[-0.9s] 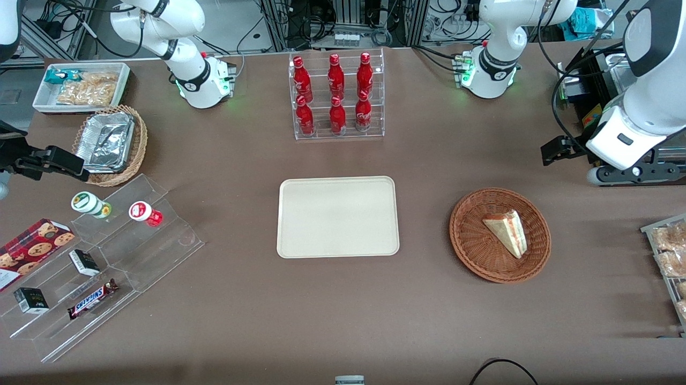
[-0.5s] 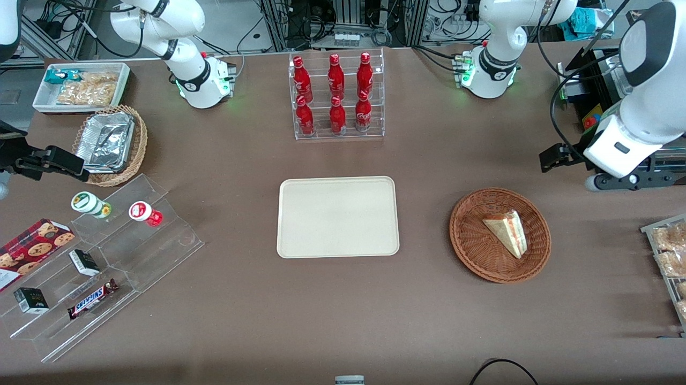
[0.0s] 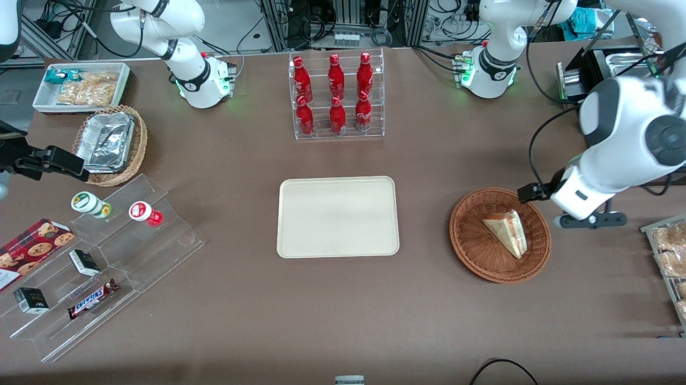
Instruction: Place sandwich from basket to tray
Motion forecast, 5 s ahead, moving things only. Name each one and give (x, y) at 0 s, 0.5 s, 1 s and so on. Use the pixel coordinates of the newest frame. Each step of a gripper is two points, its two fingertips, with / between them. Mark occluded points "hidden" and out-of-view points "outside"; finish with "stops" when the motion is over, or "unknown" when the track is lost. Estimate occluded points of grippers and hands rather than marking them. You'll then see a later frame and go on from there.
triangular sandwich: (508, 231) (508, 231) (508, 231) (508, 231) (508, 231) (508, 228) (472, 227) (423, 226) (384, 221) (345, 216) (340, 218)
gripper: (522, 201)/(558, 199) (506, 211)/(538, 207) (508, 224)/(532, 209) (505, 231)/(523, 211) (500, 231)/(516, 212) (505, 223)/(511, 216) (478, 210)/(482, 209) (418, 213)/(423, 212) (368, 208)/(373, 207) (343, 202)/(347, 202) (337, 205)/(341, 204)

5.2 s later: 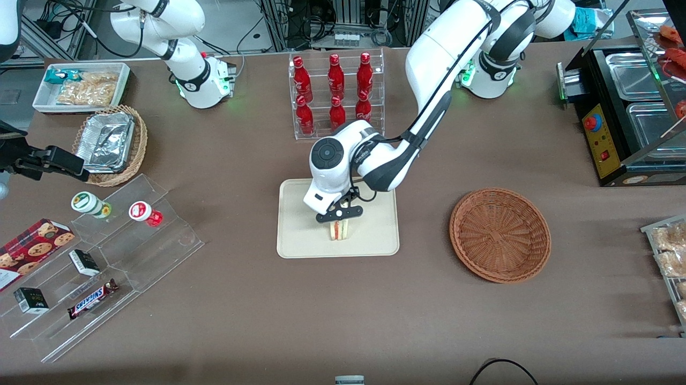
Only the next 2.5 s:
gripper: (336, 205)/(341, 204) (326, 207)/(346, 203) (342, 198)/(372, 189) (404, 210)/(436, 199) (462, 189)/(497, 181) (512, 164)/(550, 160)

